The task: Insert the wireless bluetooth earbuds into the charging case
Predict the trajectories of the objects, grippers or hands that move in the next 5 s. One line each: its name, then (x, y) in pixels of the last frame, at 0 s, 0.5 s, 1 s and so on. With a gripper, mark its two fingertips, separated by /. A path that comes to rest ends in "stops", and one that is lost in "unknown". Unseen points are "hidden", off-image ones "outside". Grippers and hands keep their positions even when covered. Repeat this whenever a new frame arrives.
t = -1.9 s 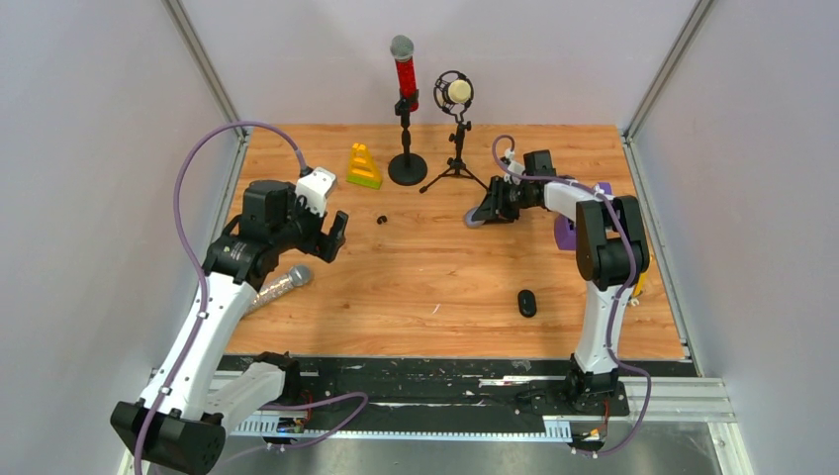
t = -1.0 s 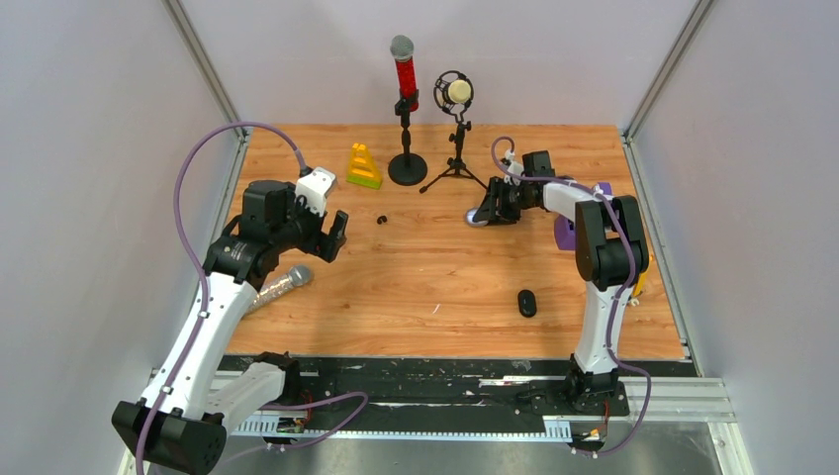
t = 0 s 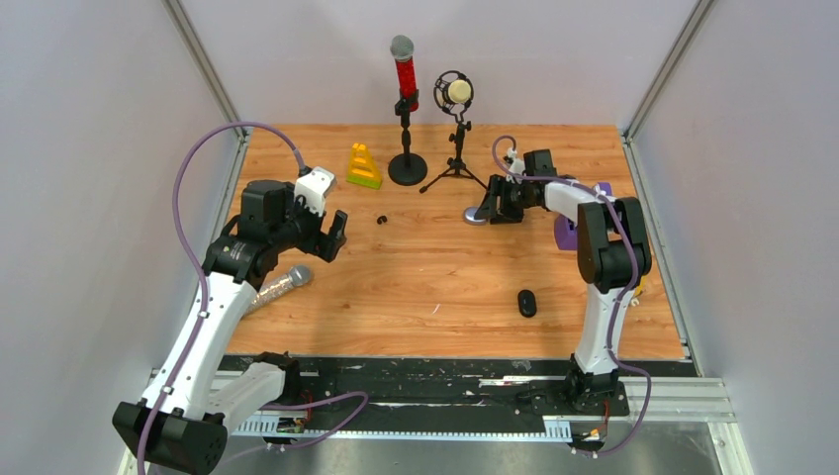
black charging case: (527, 303) (527, 303) (527, 303) (527, 303) (527, 302) (528, 294) (504, 293) stops
robot's left gripper: (311, 219)/(344, 238) (310, 219)/(343, 237) (307, 218)/(341, 237) (306, 217)/(340, 236) (294, 214)/(330, 230) (292, 214)/(329, 230) (299, 215)/(334, 232) (270, 214)/(305, 226) (260, 210)/(288, 222) (275, 222)/(295, 230) (278, 233)/(296, 239)
robot's right gripper: (477, 217)/(492, 221) (485, 207)/(503, 205) (489, 229)/(517, 200) (515, 287)/(541, 259) (525, 311)/(548, 286) (522, 301)/(535, 289) (495, 293)/(501, 284) (470, 298)/(477, 282) (469, 277)/(478, 255) stops

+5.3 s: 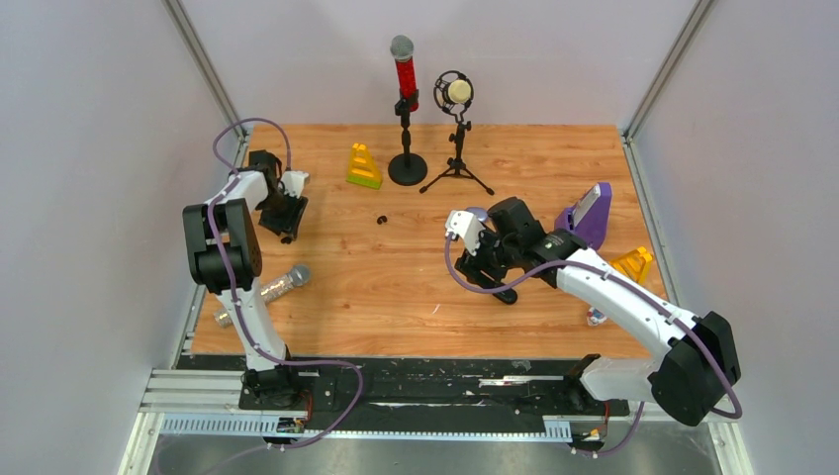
black earbud: (286, 240) hidden hidden hidden hidden hidden hidden hidden (421, 237) stops
robot's left gripper: (280, 234)/(295, 239) (276, 240)/(293, 245) (281, 242)/(291, 245) (285, 242)/(292, 244) (303, 240)/(309, 242) (359, 218)/(364, 222) (412, 230)/(415, 235) (415, 228)/(431, 250) (340, 216)/(363, 239) (328, 240)/(353, 262) (328, 233)/(354, 255)
robot's right gripper: (468, 281)/(478, 258) (467, 282)/(476, 259) (466, 281)/(475, 258) (465, 282)/(474, 259) (465, 283)/(473, 259) (468, 277)/(478, 253) (490, 259)/(506, 231) (509, 262)/(532, 231) (511, 290)/(530, 263) (501, 296)/(516, 270) (500, 296)/(506, 285)

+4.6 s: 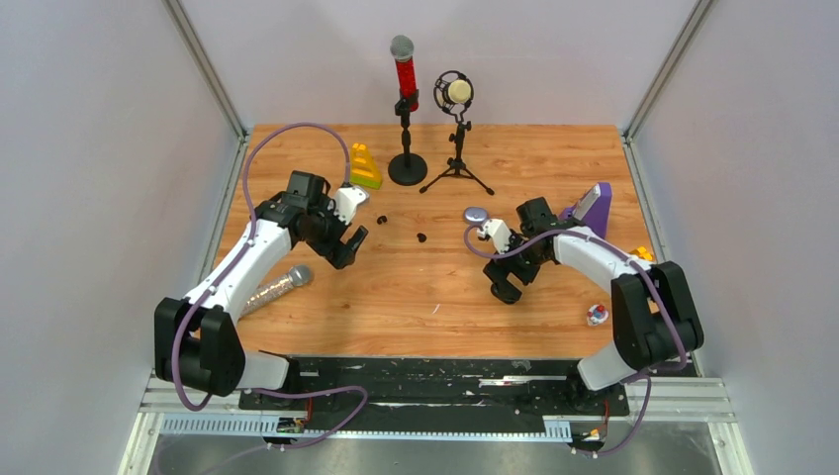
black charging case: (503, 293) hidden hidden hidden hidden hidden hidden hidden hidden hidden (409, 244)
robot's left gripper: (328, 239)/(353, 261) (329, 227)/(355, 249) (367, 184)/(391, 199) (418, 211)/(435, 226) (420, 220)/(435, 234) (430, 228)/(438, 237) (429, 227)/(441, 240) (434, 232)/(437, 236) (427, 232)/(431, 237) (409, 239)/(410, 247) (408, 244)/(408, 252)
robot's right gripper: (500, 298)/(514, 272) (500, 297)/(506, 285) (472, 262)/(475, 246) (442, 250)/(446, 233) (438, 241)/(444, 224) (432, 247)/(438, 230) (432, 240)/(439, 223) (432, 238)/(439, 222) (429, 260)/(443, 217) (445, 278)/(451, 235) (433, 259)/(432, 229)

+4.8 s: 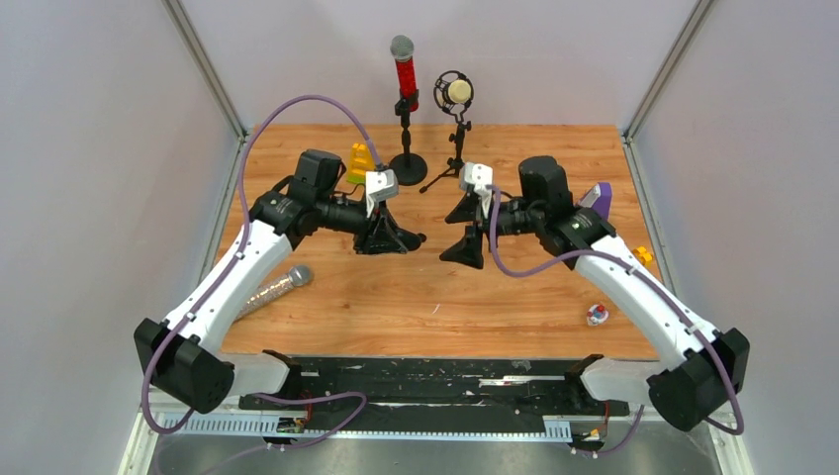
black charging case: (408, 241) (410, 247) (413, 253) (414, 256) (416, 259) (418, 261) (417, 261) (418, 261) (419, 262) (422, 251) (427, 230)
robot's left gripper: (406, 241)/(407, 250) (409, 245)/(410, 254) (418, 254)/(418, 263) (419, 256)/(419, 264) (417, 258)/(417, 267) (419, 262)/(418, 271) (419, 263)/(419, 272) (419, 263)/(419, 272) (419, 263)/(419, 272) (421, 257)/(421, 265) (424, 233)/(427, 239)
robot's right gripper: (439, 257)/(444, 223) (425, 268)/(423, 240) (418, 267)/(417, 248) (418, 265)/(417, 252) (426, 266)/(423, 255) (427, 263)/(424, 251) (421, 266)/(419, 256) (425, 262)/(423, 256) (434, 254)/(432, 245) (429, 273)/(425, 253) (429, 247)/(433, 230)

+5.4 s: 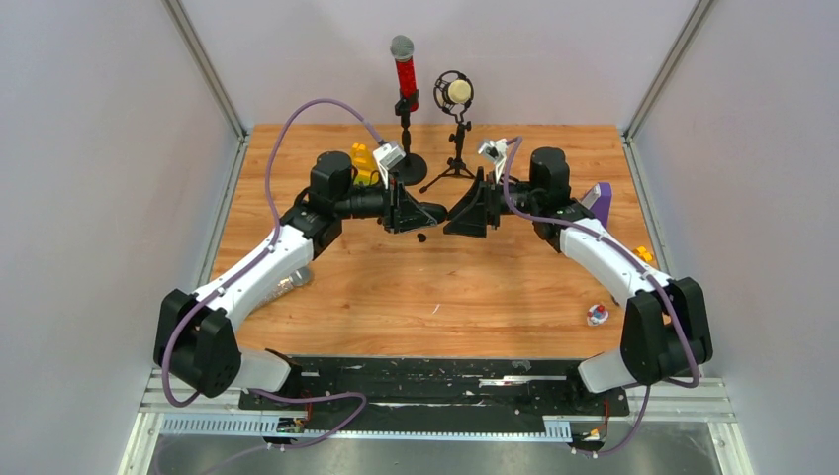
black charging case: (434, 213) (436, 216) (436, 219) (434, 220) (433, 220) (435, 219) (438, 216) (440, 217) (438, 228) (437, 237) (436, 239)
robot's left gripper: (434, 217)/(437, 222) (436, 220)/(439, 224) (438, 222)/(439, 227) (423, 216)/(433, 231) (415, 207)/(424, 227) (415, 205)/(423, 228) (412, 206)/(419, 232) (414, 212)/(417, 238) (422, 220)/(427, 242) (431, 232)/(433, 253) (432, 239)/(433, 252)
robot's right gripper: (443, 229)/(444, 217) (441, 222)/(440, 214) (441, 222)/(440, 218) (443, 223)/(442, 220) (443, 224)/(443, 220) (444, 223)/(445, 219) (447, 223)/(448, 218) (451, 222)/(452, 217) (444, 236)/(444, 231) (441, 241)/(440, 236) (441, 244)/(441, 239)

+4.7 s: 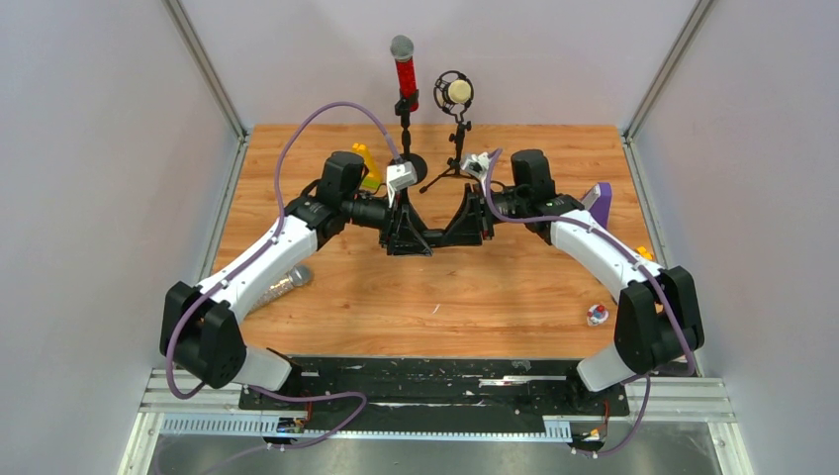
robot's left gripper: (431, 235)/(433, 253) (433, 241)/(434, 251) (435, 242)/(436, 248) (438, 233)/(440, 238) (438, 228)/(440, 232) (433, 221)/(441, 238) (429, 221)/(437, 238) (426, 221)/(436, 238) (417, 213)/(430, 228) (412, 209)/(427, 225) (420, 218)/(431, 239)

